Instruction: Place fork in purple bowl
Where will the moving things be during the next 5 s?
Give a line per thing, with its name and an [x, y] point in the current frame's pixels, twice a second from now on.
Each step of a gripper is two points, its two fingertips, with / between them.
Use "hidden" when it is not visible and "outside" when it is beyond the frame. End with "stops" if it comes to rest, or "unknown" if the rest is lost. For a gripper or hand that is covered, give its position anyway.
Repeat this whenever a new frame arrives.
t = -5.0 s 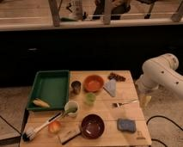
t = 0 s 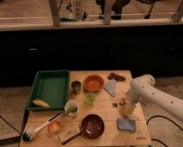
robot's right gripper: [129, 114]/[126, 97] [129, 115]/[126, 97] [129, 115]/[127, 98] [129, 115]/[127, 98] [129, 116]/[128, 99] [129, 114]/[128, 101] [131, 111]/[130, 105] [132, 107]/[132, 105] [133, 112]/[132, 103] [133, 114]/[132, 103] [131, 116]/[129, 100]

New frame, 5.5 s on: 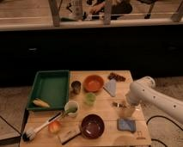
silver fork: [125, 106] [126, 106] [127, 106] [127, 105] [128, 105] [129, 105] [130, 104] [131, 104] stops
robot's right gripper: [128, 116]/[126, 98] [126, 114]/[125, 99] [125, 110]/[124, 105] [125, 108]/[125, 107] [125, 108]/[125, 107] [127, 106]/[127, 105] [128, 105]/[128, 104] [129, 105]/[129, 103] [130, 106]/[130, 102] [131, 107]/[131, 101] [131, 108]/[131, 100]

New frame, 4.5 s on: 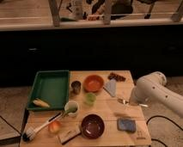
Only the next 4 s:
silver fork: [132, 103] [131, 104] [130, 105] [130, 106] [129, 107] [128, 109] [127, 110] [126, 111] [126, 111]
robot's right gripper: [131, 107]/[131, 101] [131, 108]/[131, 100] [131, 113]/[131, 97] [131, 116]/[131, 97] [130, 117]/[131, 98] [129, 118]/[129, 99] [129, 118]/[129, 100] [129, 119]/[128, 101] [128, 120]/[128, 101]

